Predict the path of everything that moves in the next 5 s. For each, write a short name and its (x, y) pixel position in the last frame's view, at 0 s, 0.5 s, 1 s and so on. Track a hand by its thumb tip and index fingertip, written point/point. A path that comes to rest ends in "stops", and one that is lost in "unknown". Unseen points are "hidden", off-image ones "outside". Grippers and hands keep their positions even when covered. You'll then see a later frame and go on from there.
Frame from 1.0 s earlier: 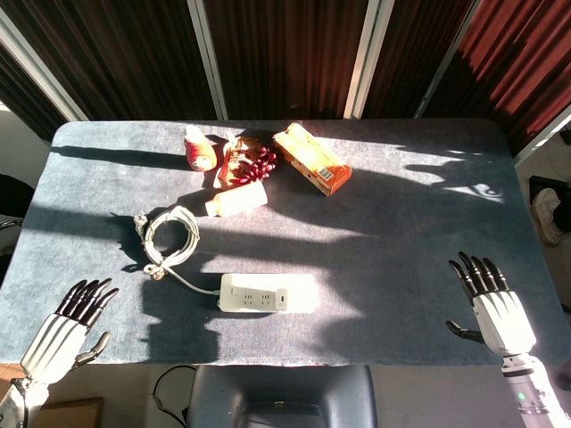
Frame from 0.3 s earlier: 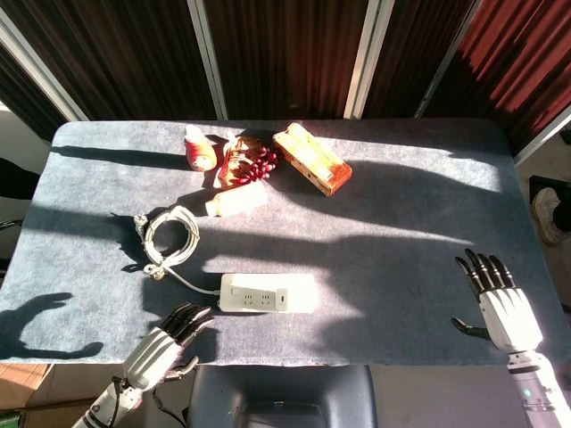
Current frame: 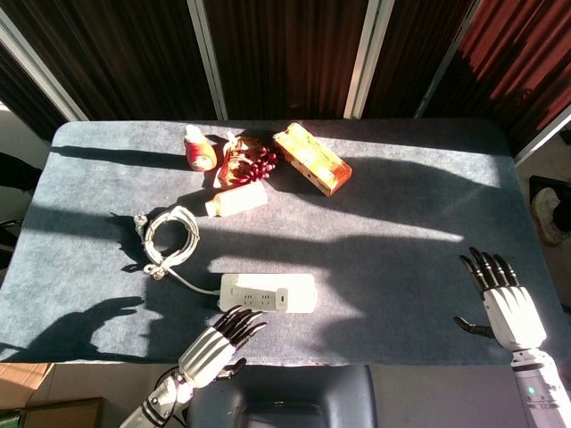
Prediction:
white USB charger plug: (281, 299) (281, 299) (281, 299) (281, 299) (281, 299) (284, 301) (287, 303) (288, 304) (287, 305) (270, 296) (226, 277)
left robot hand: (244, 360)/(267, 324) (279, 330)/(302, 296) (289, 318)/(309, 286) (287, 315)/(304, 283) (288, 315)/(300, 289) (289, 315)/(300, 290) (291, 316)/(302, 292) (292, 317)/(303, 292) (292, 317)/(302, 293) (276, 309)/(284, 284) (232, 289)/(237, 261)
right robot hand: (455, 318)/(460, 257) (456, 319)/(460, 257) (457, 317)/(462, 255) (456, 319)/(460, 256) (447, 320)/(448, 259) (394, 313)/(376, 273) (350, 324)/(322, 300) (328, 331)/(299, 315) (326, 331)/(298, 315) (335, 329)/(307, 310) (357, 323)/(329, 296)

